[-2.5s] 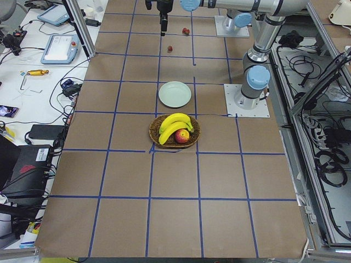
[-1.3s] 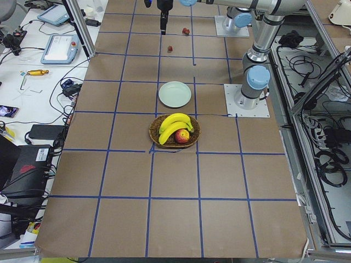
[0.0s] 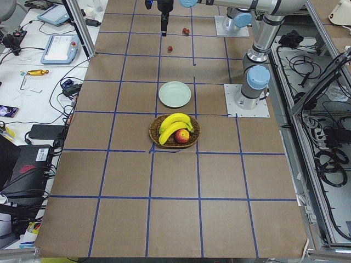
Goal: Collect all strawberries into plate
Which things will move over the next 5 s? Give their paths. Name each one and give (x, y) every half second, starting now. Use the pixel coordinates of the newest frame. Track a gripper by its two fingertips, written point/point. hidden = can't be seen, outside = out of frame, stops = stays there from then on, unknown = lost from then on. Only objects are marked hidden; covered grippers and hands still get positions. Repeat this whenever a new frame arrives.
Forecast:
red strawberry: (185, 31) (185, 31) (185, 31) (185, 31) (185, 31) (182, 29) (180, 27) (177, 25) (175, 37) (174, 49) (174, 57)
robot's right gripper: outside outside (171, 10)/(177, 2) (176, 23)/(183, 17) (180, 30)/(187, 25) (183, 32)/(189, 28) (184, 32)/(187, 30) (176, 27)/(179, 25) (169, 29)/(171, 27) (171, 48)/(172, 47) (176, 61)/(175, 59)

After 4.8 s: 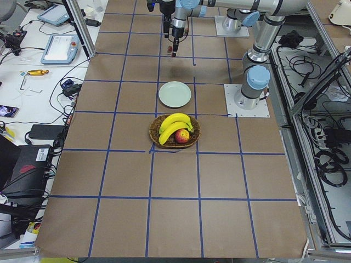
red strawberry: (174, 55) (174, 58) (173, 61) stops
red strawberry: (186, 31) (186, 31) (186, 31) (186, 31) (186, 31) (187, 31) (187, 31) (184, 38) (181, 46) (178, 54) (178, 56)
robot's right gripper: (174, 57)/(174, 56) (176, 63)/(176, 60) (175, 55)/(175, 49) (177, 36)/(178, 28) (182, 33)/(182, 25) (188, 35)/(188, 28) (189, 35)/(188, 30) (182, 35)/(182, 32) (179, 45)/(179, 43) (179, 58)/(179, 56) (179, 61)/(180, 57)

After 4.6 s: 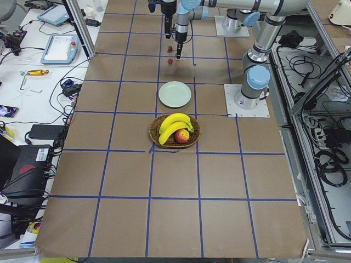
dark red strawberry: (170, 49) (170, 49) (170, 49) (170, 49) (170, 49) (170, 49) (171, 53) (171, 56) (171, 59) (170, 67) (169, 73)
robot's right gripper: (179, 59)/(179, 57) (178, 61)/(180, 55) (176, 54)/(178, 47) (172, 49)/(175, 41) (168, 51)/(171, 43) (170, 52)/(172, 47) (168, 51)/(169, 48) (167, 55)/(168, 53) (173, 62)/(174, 61) (175, 67)/(176, 64) (169, 52)/(171, 47)

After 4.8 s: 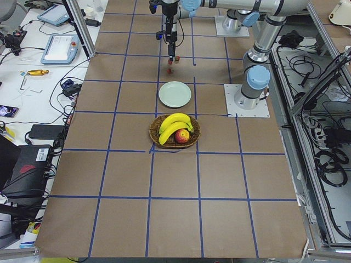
robot's left gripper: (169, 40)/(170, 30) (169, 39)/(170, 29) (169, 39)/(170, 29) (168, 39)/(169, 29) (165, 38)/(166, 28) (165, 39)/(165, 29) (166, 40)/(166, 30) (167, 40)/(167, 29) (167, 40)/(167, 29) (168, 46)/(168, 36) (169, 64)/(170, 55)
robot's right gripper: (172, 62)/(174, 58) (166, 34)/(168, 29) (162, 2)/outside outside outside outside outside stops

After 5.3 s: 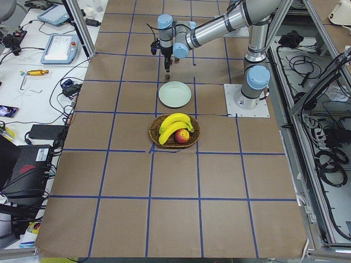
dark red strawberry: (168, 77) (168, 77) (167, 77) (167, 76) (172, 80) (178, 85) (183, 89) stops
robot's left gripper: (168, 72)/(169, 63) (168, 80)/(169, 72) (166, 81)/(167, 75) (167, 79)/(167, 76) (169, 82)/(169, 79) (176, 90)/(176, 84) (172, 76)/(169, 67) (173, 63)/(166, 55) (173, 64)/(168, 58) (172, 63)/(169, 61) (169, 70)/(168, 67)

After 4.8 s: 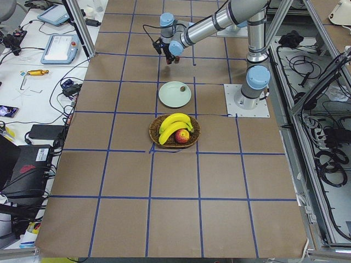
red strawberry: (169, 61) (171, 75) (171, 86) (169, 91) (166, 96) stops
red strawberry: (177, 58) hidden hidden hidden (177, 58) (177, 58) (176, 58) (174, 59) (172, 71) (172, 81) (174, 86)
robot's left gripper: (170, 64)/(168, 61) (170, 77)/(169, 74) (176, 90)/(175, 87) (180, 93)/(179, 88) (176, 74)/(171, 66) (176, 60)/(172, 52) (180, 62)/(177, 56) (176, 60)/(175, 57) (173, 74)/(172, 71) (177, 89)/(176, 85) (170, 82)/(169, 73)

